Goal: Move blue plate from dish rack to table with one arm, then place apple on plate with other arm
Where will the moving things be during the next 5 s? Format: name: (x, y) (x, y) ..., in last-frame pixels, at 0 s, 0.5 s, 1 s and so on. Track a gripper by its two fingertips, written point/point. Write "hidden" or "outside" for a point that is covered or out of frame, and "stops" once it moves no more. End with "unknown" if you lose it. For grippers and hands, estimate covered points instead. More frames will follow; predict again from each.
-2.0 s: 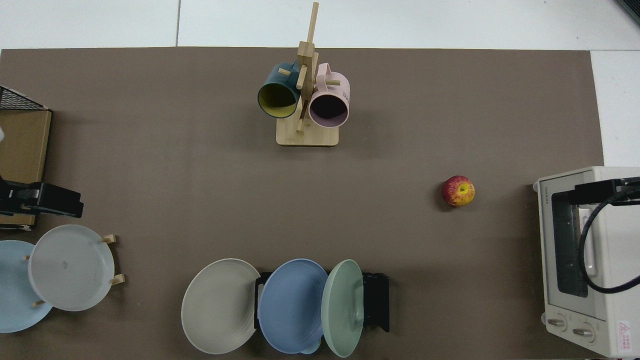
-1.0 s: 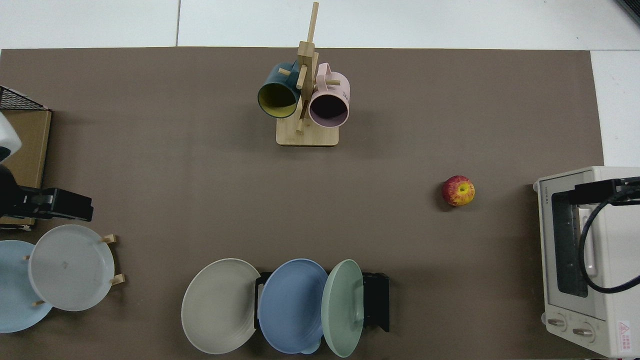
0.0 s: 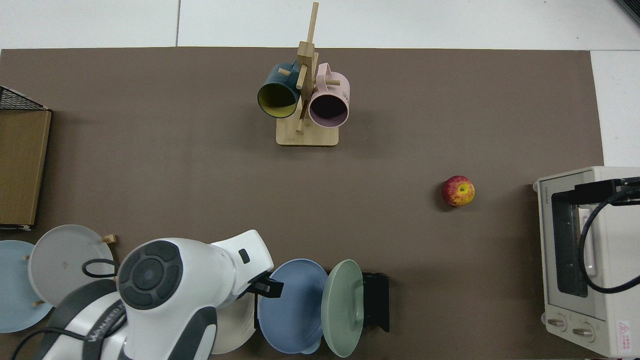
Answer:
blue plate: (294, 306) (294, 306) (292, 311) (255, 285) (235, 232) (236, 191) (263, 183) (290, 191) (298, 194) stops
robot's left gripper: (271, 284)/(231, 272) (278, 300)/(251, 291) (265, 304)/(261, 303) (227, 290)/(223, 289) (186, 228)/(181, 228) (193, 185)/(190, 185) (228, 181)/(225, 182) (261, 192)/(258, 192) (260, 186)/(237, 185) (205, 168)/(164, 163) (134, 173)/(77, 166)
robot's right gripper: (627, 196)/(572, 198) (627, 196)/(572, 198) (627, 196)/(572, 198) (627, 196)/(572, 198) (627, 196)/(572, 198) (627, 196)/(572, 198) (627, 196)/(572, 198) (627, 196)/(572, 198) (627, 196)/(572, 198) (625, 197)/(571, 199) (515, 183)/(475, 188)

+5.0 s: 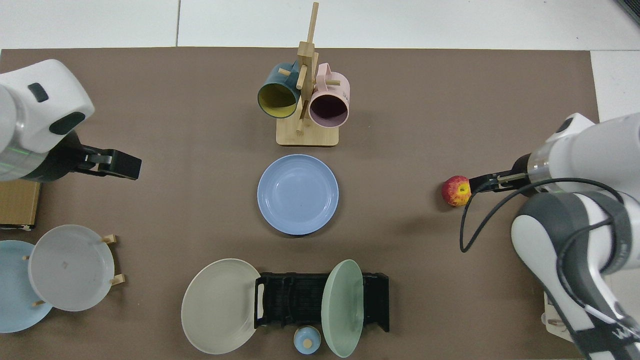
red and yellow apple: (458, 191) (458, 191) (458, 191) (455, 187) (382, 203) (307, 201) (295, 196) stops
robot's left gripper: (134, 173)/(77, 166) (107, 171)/(46, 167) (101, 170)/(40, 167) (96, 170)/(35, 168) (92, 170)/(31, 168) (75, 170)/(12, 169) (83, 172)/(20, 168) (79, 172)/(16, 169) stops
robot's right gripper: (515, 183)/(474, 188) (479, 182)/(445, 186) (471, 183)/(438, 187) (468, 176)/(442, 180) (395, 194)/(365, 196) (311, 198)/(283, 200) (308, 186)/(281, 188) (307, 192)/(280, 194) (329, 179)/(292, 176) (461, 152)/(417, 150) (569, 160)/(524, 162)

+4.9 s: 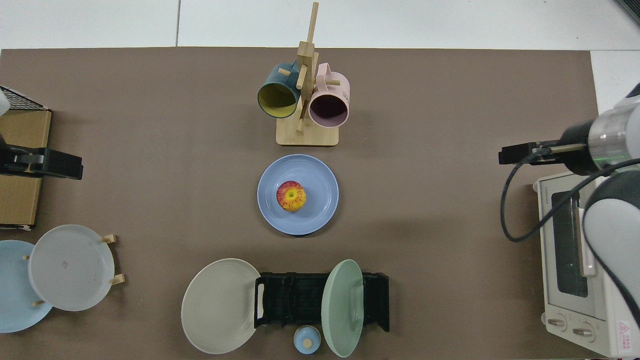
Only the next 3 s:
robot's right gripper: (546, 157)/(501, 159) (578, 162)/(532, 165) (574, 162)/(529, 165) stops

